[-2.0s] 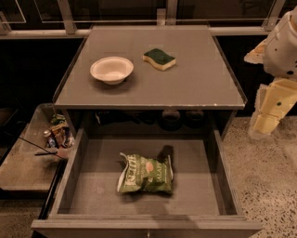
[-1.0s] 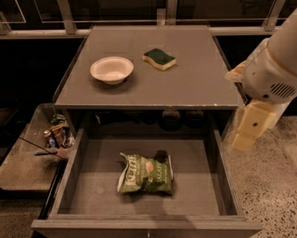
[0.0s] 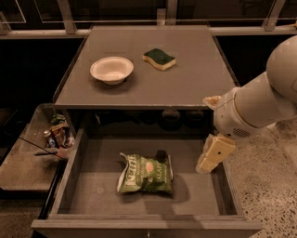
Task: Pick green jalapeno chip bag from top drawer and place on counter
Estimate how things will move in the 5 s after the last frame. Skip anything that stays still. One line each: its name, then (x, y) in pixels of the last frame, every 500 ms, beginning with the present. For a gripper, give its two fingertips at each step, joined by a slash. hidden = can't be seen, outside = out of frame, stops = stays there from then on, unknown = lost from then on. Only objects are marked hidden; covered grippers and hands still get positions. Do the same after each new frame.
robot gripper: (200, 171)/(203, 100) (195, 178)/(197, 109) (190, 186)/(191, 119) (179, 196)/(185, 131) (171, 197)/(179, 136) (166, 197)/(175, 138) (160, 196)/(171, 141) (155, 195)/(167, 142) (148, 200)/(160, 148) (142, 204)/(155, 154) (140, 200)/(153, 159)

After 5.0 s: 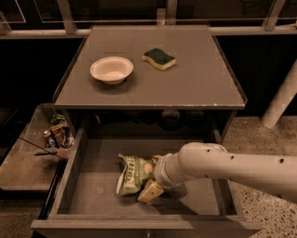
green jalapeno chip bag: (144, 175) (143, 177) (142, 178) (144, 178) (148, 176) (161, 161) (178, 141) (195, 115) (202, 97) (204, 82) (207, 56)
robot gripper: (140, 200)/(153, 159) (140, 193)/(150, 164) (140, 190)/(147, 168) (142, 188)/(148, 168) (148, 184)/(153, 165) (160, 170)/(166, 152) (177, 152)/(183, 133) (195, 127)/(202, 105) (201, 108)/(209, 86) (203, 94)/(211, 72) (206, 67)/(217, 48)

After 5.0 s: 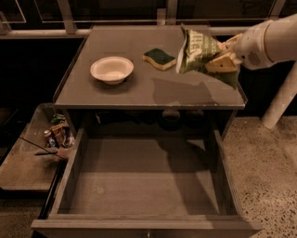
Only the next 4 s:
green jalapeno chip bag: (207, 56) (209, 48) (204, 50) (208, 56) (207, 62) (200, 69) (197, 71) stops
robot gripper: (206, 67)/(217, 48) (206, 57)/(218, 41) (202, 57)/(213, 42) (205, 62)/(216, 48) (204, 68)/(215, 54) (197, 75)/(208, 61) (195, 77)/(206, 63) (192, 80)/(204, 61) (186, 87)/(201, 59)

